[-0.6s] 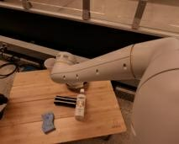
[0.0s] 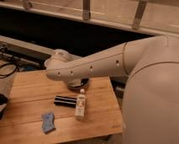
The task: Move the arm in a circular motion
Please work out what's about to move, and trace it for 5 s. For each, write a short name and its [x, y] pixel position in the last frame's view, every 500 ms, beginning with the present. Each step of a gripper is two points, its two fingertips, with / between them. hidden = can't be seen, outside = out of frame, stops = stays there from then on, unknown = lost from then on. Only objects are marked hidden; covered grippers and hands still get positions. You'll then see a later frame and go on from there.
robot's right gripper: [78, 84]/[78, 83] [78, 76]/[78, 75] [79, 66]/[79, 65] [89, 72]/[89, 71] [97, 77]/[97, 76] [92, 84]/[92, 83] [86, 81]/[86, 80] [82, 87]/[81, 86] [79, 77]/[79, 76] [80, 61]/[80, 60] [82, 61]/[83, 59]

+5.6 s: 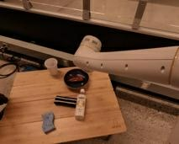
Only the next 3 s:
robot's right gripper: [89, 70]/[90, 68] [91, 73]/[92, 72] [88, 77]/[89, 76] [82, 82]/[82, 81] [75, 84]/[75, 82] [75, 85]/[75, 84] [75, 86]/[75, 85]

